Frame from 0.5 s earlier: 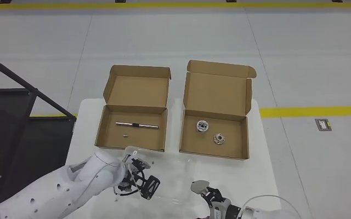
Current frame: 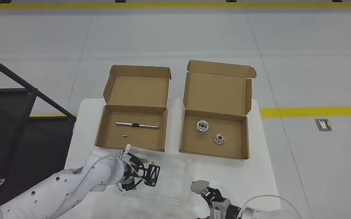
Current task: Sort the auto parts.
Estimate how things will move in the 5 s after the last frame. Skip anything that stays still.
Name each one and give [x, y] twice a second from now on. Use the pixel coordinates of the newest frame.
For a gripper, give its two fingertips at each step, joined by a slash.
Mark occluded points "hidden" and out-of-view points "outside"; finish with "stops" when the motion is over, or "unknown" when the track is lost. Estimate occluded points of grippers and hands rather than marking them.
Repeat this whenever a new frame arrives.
robot's left gripper: [145, 157]/[134, 192] [141, 157]/[135, 192] [137, 167]/[135, 190] [135, 170]/[134, 187] [134, 170]/[134, 183] [134, 173]/[134, 180] [141, 170]/[141, 171] [136, 155]/[136, 156] [135, 144]/[135, 144] [137, 137]/[137, 137] [140, 137]/[140, 137]

